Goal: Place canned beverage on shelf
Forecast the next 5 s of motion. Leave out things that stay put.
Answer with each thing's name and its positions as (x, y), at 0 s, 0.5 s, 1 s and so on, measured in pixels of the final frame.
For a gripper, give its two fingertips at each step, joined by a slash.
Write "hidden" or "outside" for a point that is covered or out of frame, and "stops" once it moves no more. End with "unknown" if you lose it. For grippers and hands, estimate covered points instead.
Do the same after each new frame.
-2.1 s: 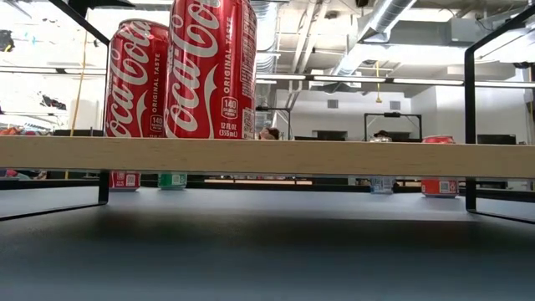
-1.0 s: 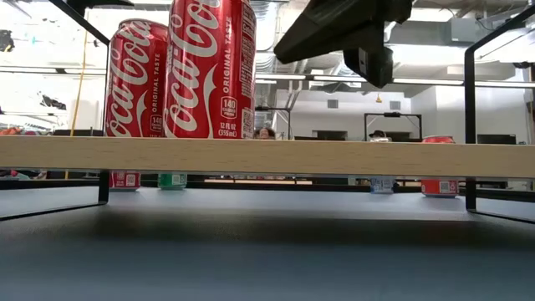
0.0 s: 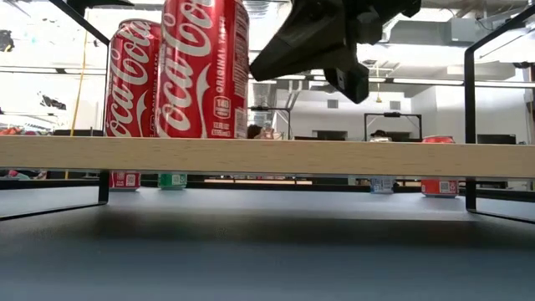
red Coca-Cola can: (204, 60) (184, 57) (180, 57) (168, 54) (160, 50) (155, 48) stops
right gripper: (250, 70)/(257, 79) (239, 66)/(245, 75) (241, 50)/(249, 60) (223, 35)/(230, 44) (230, 16)/(236, 24) (238, 3)/(245, 12) outside outside outside outside outside

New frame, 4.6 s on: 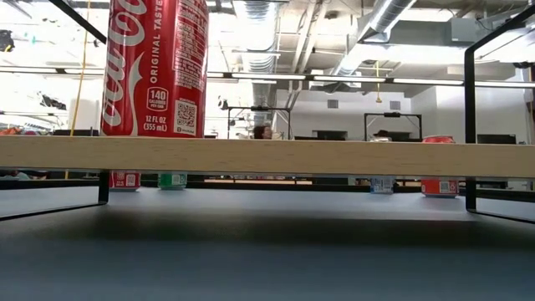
red Coca-Cola can: (155, 48) (155, 48) (155, 48) (155, 48) (155, 48) (155, 48) (155, 48) (155, 48) (130, 42) (124, 40) (124, 40)
right gripper: outside outside outside outside outside outside outside (209, 28)/(215, 37) (195, 24)/(201, 35) (204, 2)/(210, 11) (186, 1)/(192, 10)

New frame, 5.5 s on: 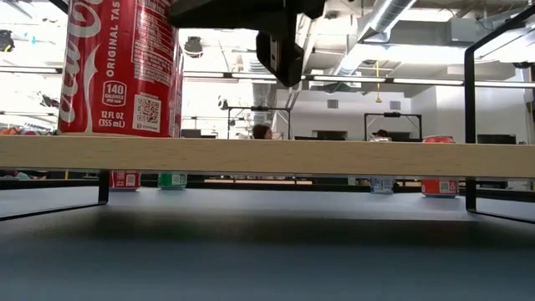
red Coca-Cola can: (120, 41) (113, 45) (110, 45) (109, 45) (104, 45) (101, 46) stops
right gripper: (167, 14)/(174, 25) (171, 41)/(178, 53) (170, 23)/(178, 34) (166, 25)/(173, 37) (162, 20)/(170, 33) outside outside outside outside outside outside

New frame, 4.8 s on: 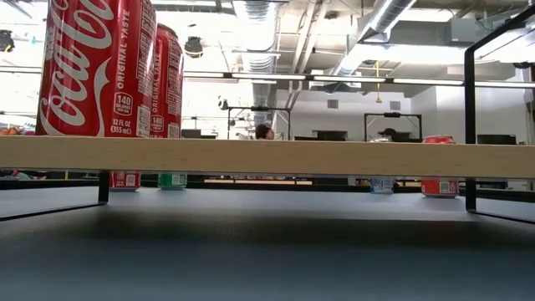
red Coca-Cola can: (125, 164) (125, 164) (125, 164) (125, 164) (125, 164) (125, 164) (125, 164) (125, 164) (130, 163) (127, 152) (151, 113)
left gripper: outside outside outside outside outside outside (117, 131)/(144, 134) (117, 144)/(136, 146) (123, 143)/(140, 145) (117, 131)/(135, 134) (135, 94)/(153, 92)

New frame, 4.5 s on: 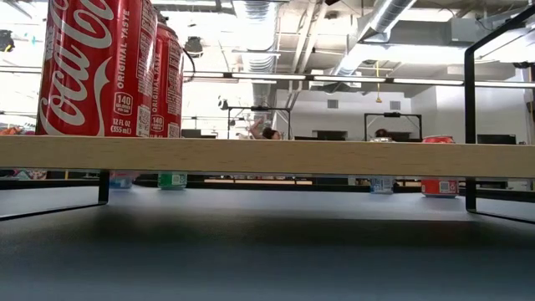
red Coca-Cola can: (127, 152) (151, 113) (176, 73) (200, 33) (234, 53) (268, 72) (269, 74) (267, 72) (260, 74) (254, 77) (254, 77)
left gripper: (117, 131)/(135, 134) (135, 94)/(153, 92) (152, 56)/(171, 50) (170, 18)/(189, 8) (202, 36)/(234, 19) (234, 53)/(279, 29) (231, 51)/(281, 25) (230, 47)/(281, 20) (228, 37)/(275, 9) (226, 27)/(269, 0) outside

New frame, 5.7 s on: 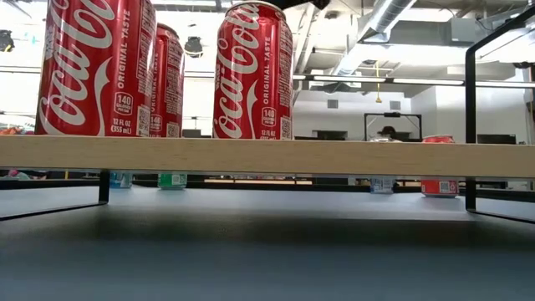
red Coca-Cola can: (254, 77) (254, 77) (254, 77) (242, 74) (238, 73) (238, 73) (238, 73) (237, 72) (230, 69) (221, 58) (212, 47)
right gripper: (242, 0)/(261, 13) (242, 0)/(263, 25) (241, 0)/(261, 20) (230, 0)/(253, 28) (221, 0)/(244, 16) (218, 0)/(243, 22) (216, 0)/(242, 24) (212, 3)/(236, 32) (206, 12)/(227, 45) (204, 6)/(226, 34) (201, 1)/(224, 23)

